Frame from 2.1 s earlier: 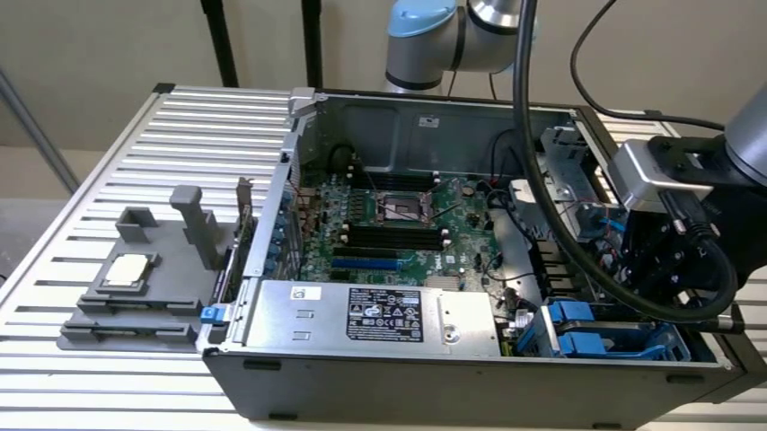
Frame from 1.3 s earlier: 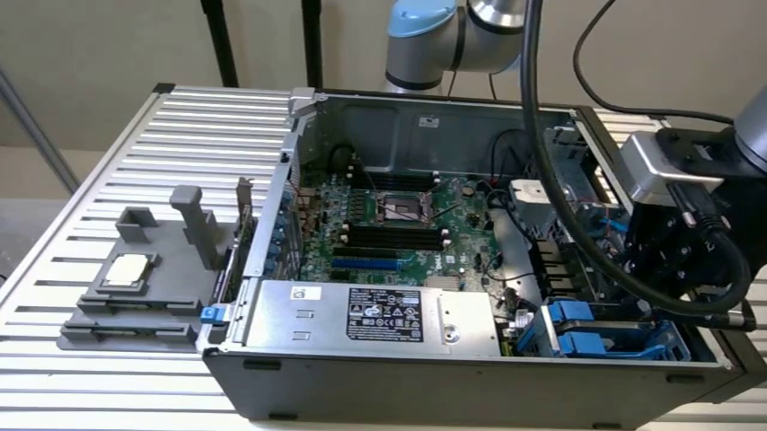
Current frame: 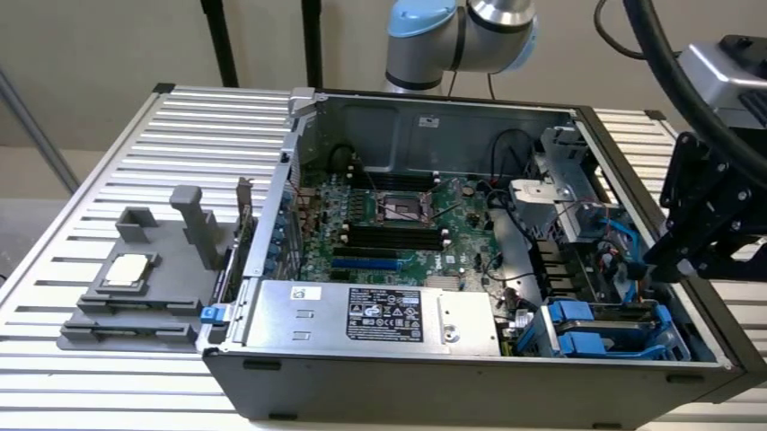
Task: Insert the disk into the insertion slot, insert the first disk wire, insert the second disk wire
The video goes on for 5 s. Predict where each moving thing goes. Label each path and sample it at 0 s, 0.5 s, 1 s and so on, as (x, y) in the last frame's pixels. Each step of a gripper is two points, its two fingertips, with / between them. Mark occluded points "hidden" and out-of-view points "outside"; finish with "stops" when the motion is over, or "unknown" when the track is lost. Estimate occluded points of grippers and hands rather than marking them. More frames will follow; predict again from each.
gripper: (663, 260)/(671, 274) (648, 259)/(655, 274) (636, 259)/(643, 274) (636, 259)/(643, 274) (636, 259)/(643, 274) (636, 259)/(643, 274) (631, 247)/(638, 262) (641, 249)/(647, 263) (639, 254)/(646, 268) (635, 259)/(641, 273) (634, 260)/(640, 274)

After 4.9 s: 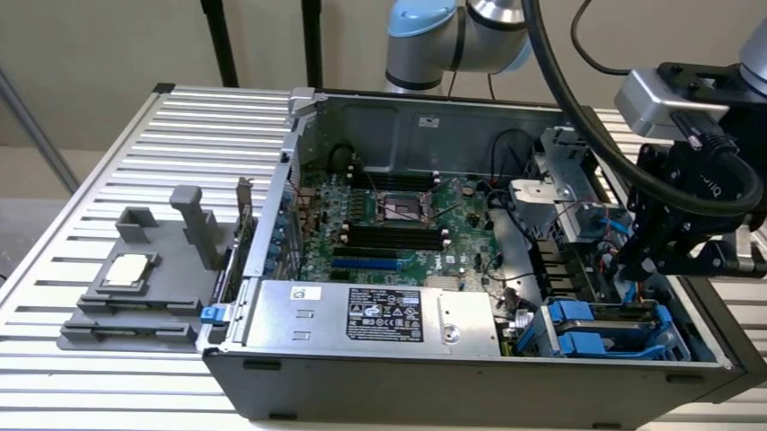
gripper: (634, 260)/(640, 273) (635, 262)/(641, 274) (637, 266)/(640, 272) (631, 269)/(634, 275) (634, 273)/(637, 279) (634, 282)/(637, 289) (625, 291)/(628, 297) (622, 291)/(625, 297) stops

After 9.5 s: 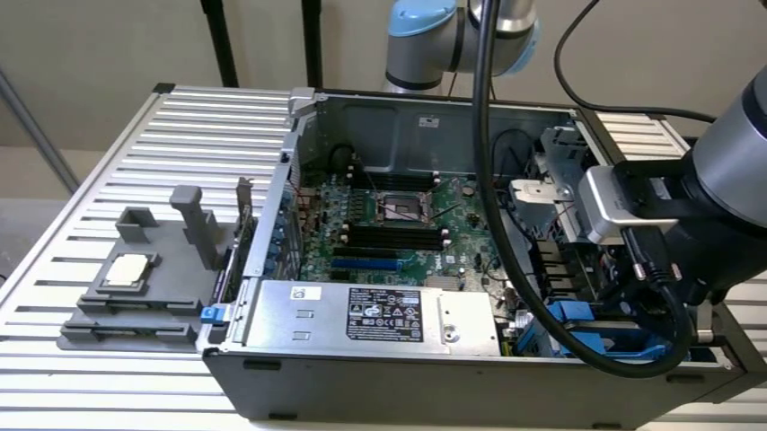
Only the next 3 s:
gripper: (620, 298)/(622, 305) (619, 299)/(622, 306) (618, 300)/(621, 307) (618, 301)/(620, 308) (617, 295)/(623, 311) (618, 291)/(624, 306) (603, 290)/(608, 305)

